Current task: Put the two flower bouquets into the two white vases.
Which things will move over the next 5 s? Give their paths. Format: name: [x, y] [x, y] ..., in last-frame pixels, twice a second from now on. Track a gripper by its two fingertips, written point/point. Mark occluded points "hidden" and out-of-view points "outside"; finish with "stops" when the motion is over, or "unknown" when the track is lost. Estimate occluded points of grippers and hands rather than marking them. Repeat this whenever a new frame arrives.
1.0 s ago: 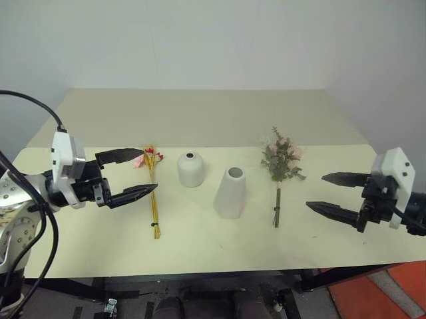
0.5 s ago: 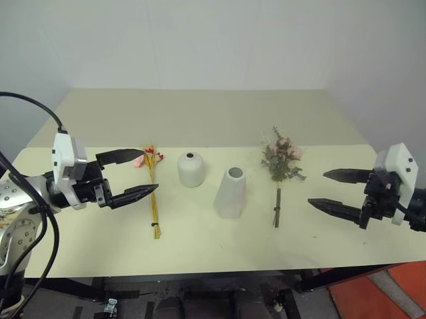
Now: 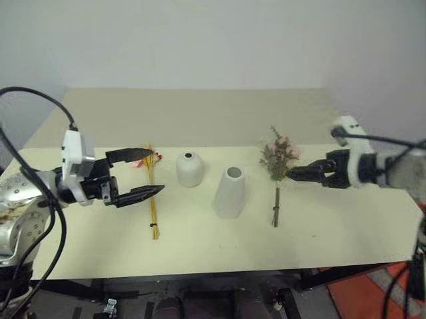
pink rose bouquet: [280, 169] [282, 148] [284, 120] [290, 73] [271, 67] [253, 61] [244, 83] [231, 128] stops
yellow wheat bouquet with red flowers: [152, 185] [152, 185] [152, 185] [152, 185] [152, 185] [152, 185] [152, 185] [152, 185] [154, 185] [139, 174] [150, 78]
left gripper: [154, 152]/[165, 186] [162, 154]/[171, 189] [164, 156]/[172, 192] [167, 156]/[173, 191] [171, 157]/[174, 192] [175, 159]/[176, 192] [175, 159]/[176, 192] [158, 156]/[168, 181] [156, 184]/[160, 189] [137, 169]/[143, 174] [151, 96]/[155, 98]
right gripper: [289, 169]/[286, 174] [281, 163]/[278, 166] [279, 151]/[277, 153] [273, 123]/[270, 125] [255, 123]/[251, 126] [236, 124]/[232, 127] [235, 144]/[231, 148] [262, 169]/[248, 191] [294, 156]/[284, 181] [300, 161]/[295, 191] [294, 160]/[288, 187]

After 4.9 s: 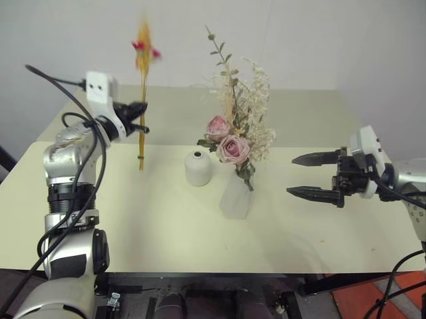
yellow wheat bouquet with red flowers: [144, 83] [177, 57] [196, 51] [202, 57] [207, 58] [209, 59] [209, 63] [210, 73] [210, 85] [210, 96] [210, 108]
left gripper: [144, 103]/[148, 106] [179, 67]/[183, 70] [197, 64]/[201, 67] [202, 80]/[205, 83] [205, 83]/[208, 86] [205, 85]/[208, 89] [204, 88]/[208, 92] [206, 98]/[210, 101] [185, 115]/[190, 124] [158, 133]/[165, 150] [131, 151]/[140, 177]
right gripper: [292, 161]/[286, 189] [303, 155]/[295, 179] [310, 153]/[301, 177] [313, 154]/[303, 177] [312, 153]/[302, 178] [313, 154]/[303, 179] [313, 154]/[302, 179] [313, 156]/[302, 180] [314, 157]/[303, 181] [315, 158]/[304, 182] [317, 159]/[305, 182]

